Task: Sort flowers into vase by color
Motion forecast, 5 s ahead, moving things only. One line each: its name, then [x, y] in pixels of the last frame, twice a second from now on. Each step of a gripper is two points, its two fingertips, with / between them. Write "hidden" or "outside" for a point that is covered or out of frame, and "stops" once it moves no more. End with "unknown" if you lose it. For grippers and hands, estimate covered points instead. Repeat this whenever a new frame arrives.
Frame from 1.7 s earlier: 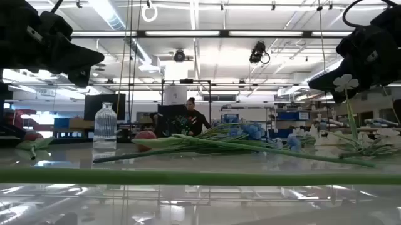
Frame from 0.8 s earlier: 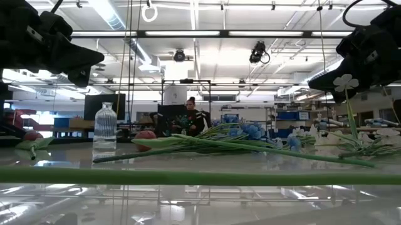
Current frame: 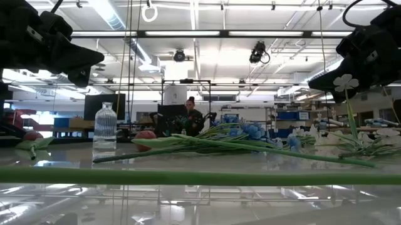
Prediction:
blue flower sprig: [219, 130] [219, 130] [219, 130] [219, 130] [219, 130] [219, 130] [219, 130] [219, 130] [219, 130] [218, 77] [212, 33]
robot's left gripper: [102, 59]/[101, 57] [102, 59]/[101, 57] [106, 57]/[105, 55] [112, 65]/[111, 63] [131, 70]/[132, 69] [159, 87]/[163, 82] [183, 111]/[192, 107] [190, 135]/[198, 134] [188, 146]/[191, 146] [195, 99]/[195, 99] [208, 18]/[209, 17]
robot's right gripper: [310, 85]/[309, 86] [310, 85]/[309, 86] [310, 85]/[309, 86] [301, 48]/[301, 50] [287, 65]/[287, 67] [262, 53]/[262, 55] [263, 62]/[263, 65] [265, 69]/[270, 81] [266, 72]/[270, 83] [258, 47]/[261, 57] [230, 3]/[235, 20]

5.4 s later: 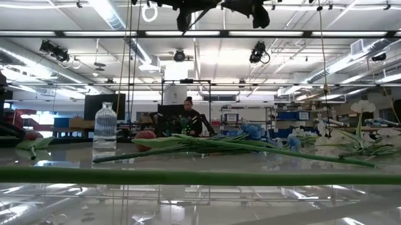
blue flower sprig: [207, 3] [207, 3] [210, 3] [212, 5] [192, 6] [171, 7] [151, 7] [132, 22] [116, 34] [113, 46] [114, 59]
robot's left gripper: [216, 2]/[216, 1] [215, 5]/outside [214, 10]/outside [215, 6]/[215, 6] [204, 2]/[204, 2] outside [151, 22]/[152, 22] [130, 43]/[130, 43] [114, 51]/[114, 51] [114, 60]/[114, 60] [114, 74]/[114, 74]
robot's right gripper: outside/[221, 4] outside outside outside outside outside stops

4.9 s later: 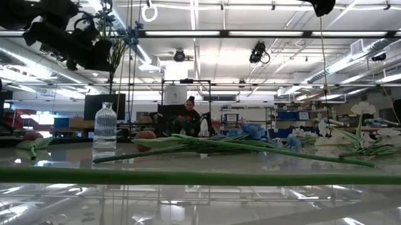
blue flower sprig: [114, 56] [113, 68] [113, 77] stops
robot's left gripper: [115, 70]/[115, 70] [109, 80]/[115, 78] [90, 84]/[103, 78] [64, 81]/[77, 71] [82, 42]/[90, 27] outside [166, 7]/outside [193, 11]/outside outside outside [165, 1]/outside

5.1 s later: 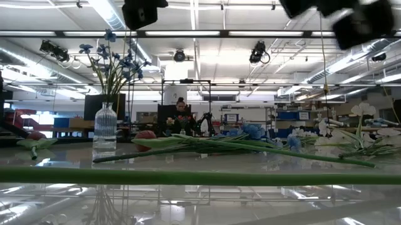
white flower sprig: [360, 137] [360, 137] [360, 137] [360, 137] [360, 137] [360, 137] [357, 138] [341, 140] stops
dark tulip with green stem: hidden hidden hidden hidden hidden hidden hidden [382, 122] [370, 73] [302, 22] [241, 5]
robot's left gripper: [166, 5]/outside [171, 4]/outside [168, 9]/outside [147, 10]/outside [145, 12]/outside [146, 13]/outside [155, 22]/[156, 3] [162, 33]/[167, 17] [180, 20]/[186, 1] outside outside
robot's right gripper: outside outside outside outside outside outside outside outside outside [286, 2]/[286, 3] outside

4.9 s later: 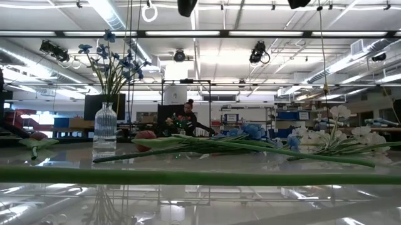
dark tulip with green stem: [242, 5] [239, 6] [240, 6] [235, 6] [234, 6] [207, 5] [148, 3] [119, 7] [86, 12] [71, 13] [103, 13]
robot's left gripper: outside outside outside outside outside outside outside outside outside [76, 1]/[76, 1] outside

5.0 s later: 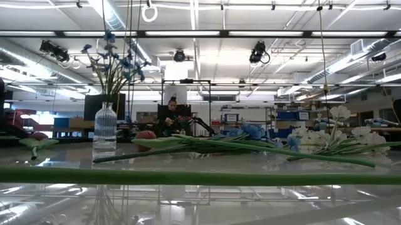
blue flower sprig: [113, 77] [113, 77] [113, 77] [113, 78] [112, 78] [108, 77] [105, 76] stops
dark tulip with green stem: [103, 13] [112, 25] [120, 44] [118, 66] [118, 64] [118, 71] [115, 79] [111, 83] stops
robot's left gripper: outside [116, 16]/[116, 16] [121, 43]/[121, 43] [120, 73]/[120, 73] [119, 63]/[119, 63] [117, 73]/[119, 73] [110, 71]/[116, 69] [105, 61]/[111, 59] [99, 56]/[110, 52] [103, 57]/[120, 50] [125, 55]/[142, 51]

